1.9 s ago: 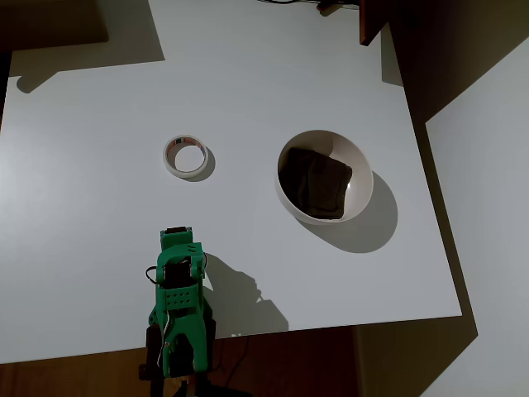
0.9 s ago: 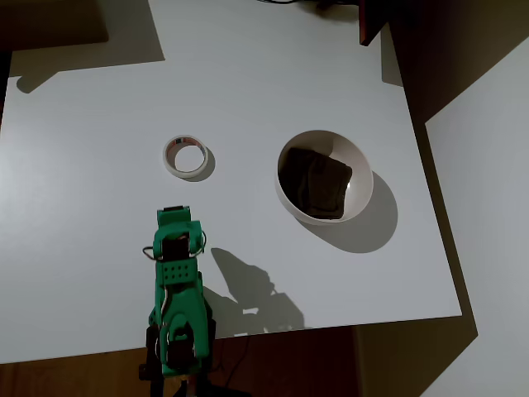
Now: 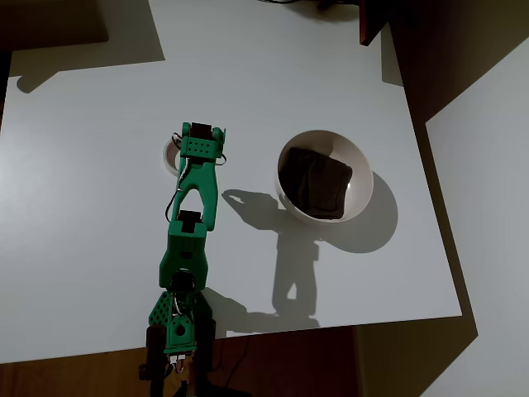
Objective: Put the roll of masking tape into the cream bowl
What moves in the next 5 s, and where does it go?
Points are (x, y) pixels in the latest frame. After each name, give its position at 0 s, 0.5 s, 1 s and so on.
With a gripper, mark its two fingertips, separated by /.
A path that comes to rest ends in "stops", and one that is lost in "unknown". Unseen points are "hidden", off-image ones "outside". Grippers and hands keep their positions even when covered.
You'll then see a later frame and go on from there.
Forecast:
roll of masking tape: (186, 156) (186, 156) (186, 156) (185, 156) (181, 154) (175, 150) (177, 143) (180, 115) (219, 109) (262, 114) (289, 136)
gripper: (200, 171)/(200, 170) (188, 172)/(188, 157) (188, 175)/(188, 161) (182, 176)/(183, 164) (177, 172)/(177, 169) (174, 166)/(174, 164) (178, 163)/(178, 160) (183, 139)/(183, 136) (212, 127)/(212, 123) (261, 140)/(263, 137) (315, 162)/(317, 159)

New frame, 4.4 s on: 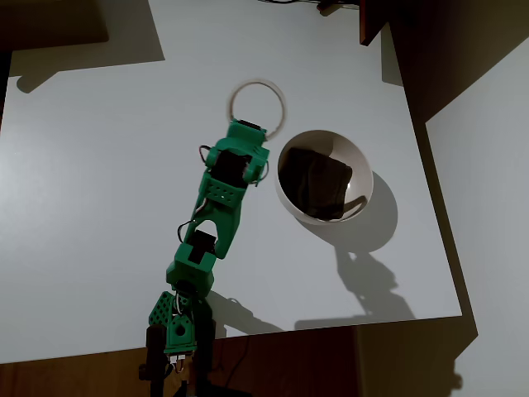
roll of masking tape: (257, 109) (284, 131) (311, 154) (338, 176) (327, 180) (328, 165) (339, 167) (340, 170) (334, 176) (326, 183) (319, 190)
gripper: (250, 137)/(251, 134) (308, 157)/(310, 154) (332, 184)/(334, 181) (327, 196)/(330, 193) (318, 201)/(320, 198) (314, 182)/(316, 179) (329, 186)/(331, 183) (329, 186)/(335, 179) (328, 184)/(341, 171) (329, 182)/(329, 182) (327, 178)/(327, 178)

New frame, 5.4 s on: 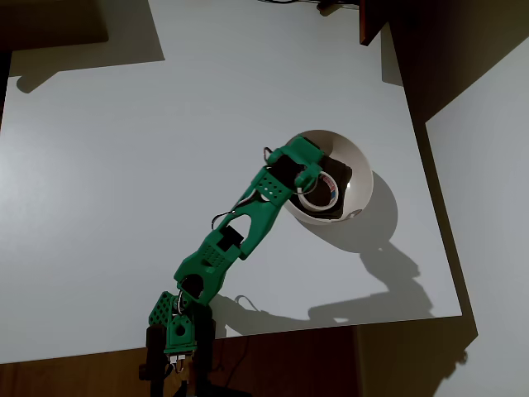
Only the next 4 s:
gripper: (307, 156)/(307, 156) (227, 130)/(227, 130) (169, 163)/(169, 163) (176, 198)/(176, 198) (179, 228)/(179, 228) (183, 236)/(183, 236) stops

